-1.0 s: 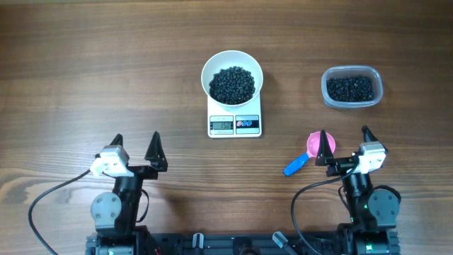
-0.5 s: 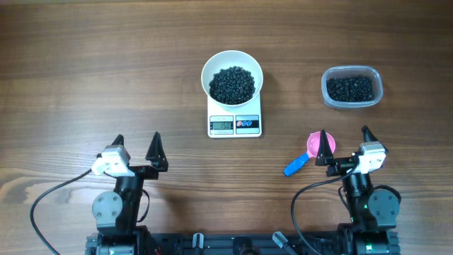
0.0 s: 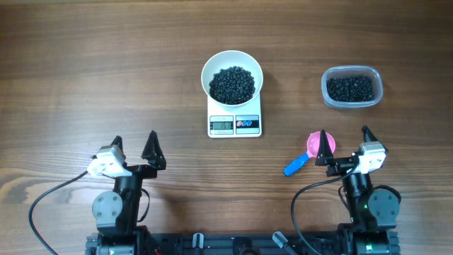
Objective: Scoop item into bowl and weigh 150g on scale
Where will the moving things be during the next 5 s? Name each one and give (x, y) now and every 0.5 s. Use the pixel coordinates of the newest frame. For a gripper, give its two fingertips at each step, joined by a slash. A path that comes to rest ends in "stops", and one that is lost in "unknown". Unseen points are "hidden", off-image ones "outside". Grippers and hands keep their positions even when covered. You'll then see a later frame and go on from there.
robot's left gripper: (119, 137)/(152, 133) (120, 137)/(152, 133) (120, 137)/(152, 133) (124, 136)/(158, 135) (134, 135)/(167, 137) stops

